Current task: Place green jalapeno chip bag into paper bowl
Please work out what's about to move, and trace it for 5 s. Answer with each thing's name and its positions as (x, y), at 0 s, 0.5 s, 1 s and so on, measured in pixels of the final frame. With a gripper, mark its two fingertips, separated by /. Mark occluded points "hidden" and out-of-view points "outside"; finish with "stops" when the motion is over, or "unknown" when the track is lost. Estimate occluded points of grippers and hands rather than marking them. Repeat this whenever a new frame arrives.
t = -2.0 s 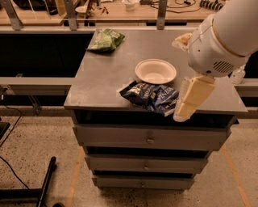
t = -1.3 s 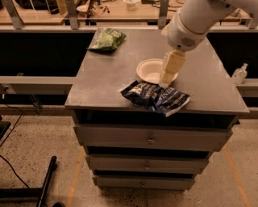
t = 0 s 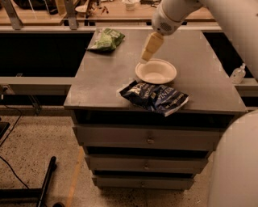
green jalapeno chip bag: (106, 41) (106, 41) (106, 41) (106, 41) (106, 41) (106, 41) (106, 41) (105, 40) (105, 40) (107, 38) (109, 34)
robot gripper: (143, 61)/(154, 21) (124, 53)/(138, 21) (110, 50)/(127, 23) (104, 52)/(121, 26) (99, 54)/(115, 29) (95, 56)/(111, 32) (96, 57)/(110, 34) (99, 55)/(109, 37) (107, 47)/(111, 38) (113, 37)/(114, 34) (117, 28)/(118, 25)

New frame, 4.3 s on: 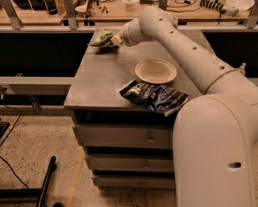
green jalapeno chip bag: (106, 39) (108, 36) (113, 28) (122, 20) (136, 16) (148, 15) (151, 17) (158, 14) (167, 14) (169, 19) (176, 27)
robot gripper: (112, 40)/(113, 37) (116, 31)/(117, 28) (121, 19)/(122, 16) (129, 5)/(131, 3) outside outside (164, 1)/(165, 0) outside outside outside (193, 9)/(194, 6)

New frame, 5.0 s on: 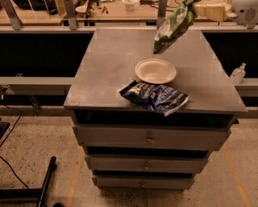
green jalapeno chip bag: (176, 27) (175, 38) (175, 48) (170, 58) (166, 63) (162, 65) (159, 67) stops
white paper bowl: (156, 71) (156, 71) (156, 71) (156, 71) (156, 71) (152, 70) (149, 69) stops
robot gripper: (193, 9)/(194, 6) (192, 21)/(193, 17) (191, 33)/(193, 28) (186, 43)/(188, 37) (180, 51)/(182, 46) (178, 56)/(180, 50) (176, 60)/(178, 55) (176, 63)/(177, 52) (177, 72)/(176, 46) (180, 78)/(177, 39) (188, 78)/(184, 32)

